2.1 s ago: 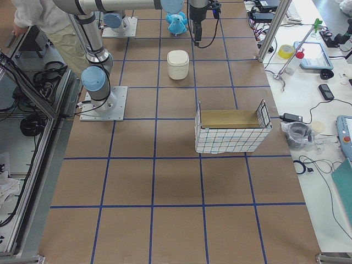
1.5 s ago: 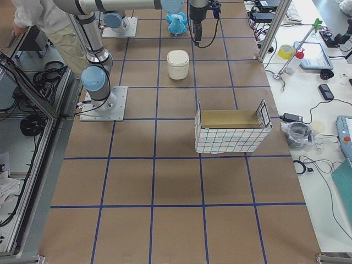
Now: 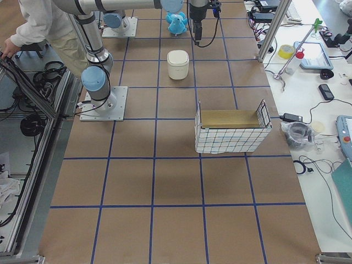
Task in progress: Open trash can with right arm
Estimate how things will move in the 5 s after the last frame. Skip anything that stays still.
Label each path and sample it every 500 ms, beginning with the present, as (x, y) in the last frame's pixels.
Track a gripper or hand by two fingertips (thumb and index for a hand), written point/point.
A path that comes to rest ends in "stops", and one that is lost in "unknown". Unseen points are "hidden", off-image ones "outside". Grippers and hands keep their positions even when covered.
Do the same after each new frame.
black robot gripper: (197, 45)/(197, 43) (190, 36)/(190, 34) (183, 26)/(183, 24) (180, 31)/(180, 29) (178, 40)/(178, 38) (177, 47)/(177, 45) (180, 50)/(180, 48) (181, 51)/(181, 50) (182, 53)/(182, 51) (182, 55)/(182, 53) (183, 57)/(183, 55)

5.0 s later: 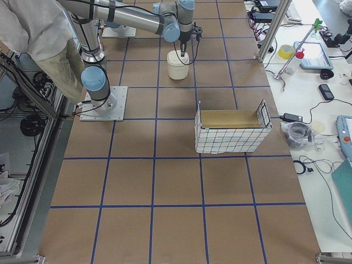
black robot gripper: (183, 57)/(183, 55) (182, 57)/(182, 56) (181, 58)/(181, 56) (180, 59)/(180, 57) (180, 60)/(180, 58) (181, 57)/(181, 55) (183, 53)/(183, 51) (185, 45)/(185, 43) (188, 36)/(188, 35) (193, 39)/(193, 37) (196, 42)/(196, 40)
person's hand: outside outside outside (16, 59)/(15, 63) (6, 105)/(2, 107) outside outside outside outside outside outside

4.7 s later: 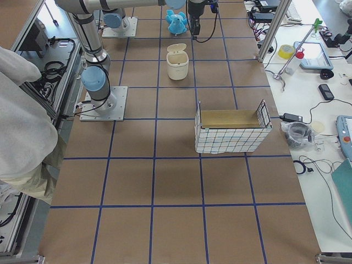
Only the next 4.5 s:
blue-grey teach pendant: (346, 136) (344, 133) (341, 130) (339, 127) (338, 125) (337, 123) stops
black robot gripper: (195, 40)/(195, 38) (197, 43)/(197, 42) (200, 47)/(200, 46) (202, 50)/(202, 48) (202, 48)/(202, 46) (202, 46)/(202, 45) (200, 46)/(200, 44) stops

